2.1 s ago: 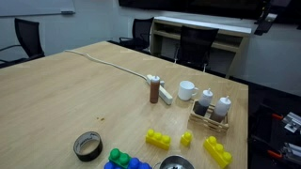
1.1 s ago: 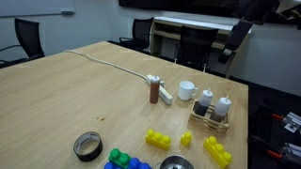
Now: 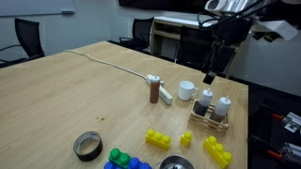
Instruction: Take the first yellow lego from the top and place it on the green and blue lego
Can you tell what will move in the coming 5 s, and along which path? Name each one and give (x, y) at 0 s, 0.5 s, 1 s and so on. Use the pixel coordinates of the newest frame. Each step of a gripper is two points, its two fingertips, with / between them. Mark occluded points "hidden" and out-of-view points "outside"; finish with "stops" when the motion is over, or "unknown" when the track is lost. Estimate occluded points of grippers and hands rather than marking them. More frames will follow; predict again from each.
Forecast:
yellow three-stud lego brick: (158, 139) (158, 139) (158, 139) (158, 139) (158, 139) (158, 139) (158, 139) (158, 139) (158, 140) (158, 135) (153, 129)
robot gripper: (207, 83)/(204, 71) (189, 109)/(186, 94) (182, 117)/(179, 101) (177, 131)/(173, 112) (172, 138)/(170, 118) (168, 142)/(168, 123) (163, 146)/(165, 127) (158, 151)/(161, 132) (157, 146)/(159, 138) (155, 140)/(158, 132) (149, 133)/(153, 126)

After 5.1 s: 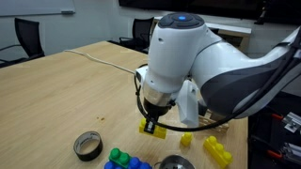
yellow three-stud lego brick: (153, 129) (154, 130) (154, 132) (145, 140) (141, 147) (141, 150) (140, 151) (137, 153) (136, 154) (137, 156) (139, 160)
robot gripper: (149, 132)/(152, 125) (146, 133)/(152, 126) (143, 135)/(150, 128) (134, 144)/(141, 136) (128, 152)/(136, 143) (127, 158)/(135, 147) (127, 160)/(135, 149) (124, 163)/(132, 151) (123, 164)/(132, 152) (123, 165)/(132, 154) (124, 167)/(133, 158)

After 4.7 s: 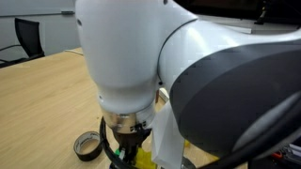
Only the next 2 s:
robot gripper: (124, 167)/(133, 156) (124, 167)/(134, 159) (126, 167)/(134, 157) (119, 159)/(121, 150) (111, 150)/(108, 144)

